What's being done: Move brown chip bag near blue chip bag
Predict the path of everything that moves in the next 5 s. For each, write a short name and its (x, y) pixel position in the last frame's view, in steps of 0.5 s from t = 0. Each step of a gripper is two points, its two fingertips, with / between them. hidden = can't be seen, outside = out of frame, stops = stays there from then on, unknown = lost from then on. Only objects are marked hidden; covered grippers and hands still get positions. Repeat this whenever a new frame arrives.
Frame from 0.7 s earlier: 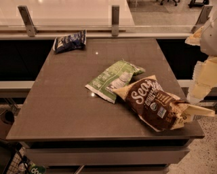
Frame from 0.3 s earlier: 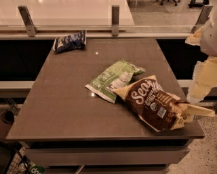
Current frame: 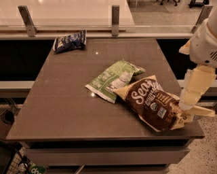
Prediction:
brown chip bag: (159, 105) (159, 105) (159, 105) (159, 106) (159, 106) (159, 107) (159, 107) (156, 103) (148, 80) (137, 54) (121, 31)
robot gripper: (185, 107)/(180, 51) (169, 115)/(167, 65) (153, 120)/(156, 79) (143, 123)/(149, 92) (144, 119)/(148, 100) (144, 117)/(147, 104) (144, 116)/(147, 104) (143, 108)/(146, 98) (137, 82)/(139, 75) (127, 56)/(130, 50) (113, 33)/(115, 28)

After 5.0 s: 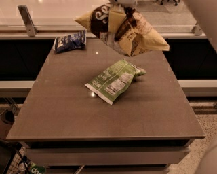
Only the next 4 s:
brown chip bag: (121, 31) (106, 25) (90, 20) (87, 25) (84, 29) (80, 34) (80, 35) (79, 38) (79, 43)
robot gripper: (113, 33)/(115, 28) (99, 28)/(101, 23) (84, 23)/(87, 19) (81, 26)/(83, 21) (79, 30)/(80, 25) (75, 35)/(76, 30) (74, 36)/(75, 31) (74, 37)/(73, 29) (73, 38)/(70, 24)

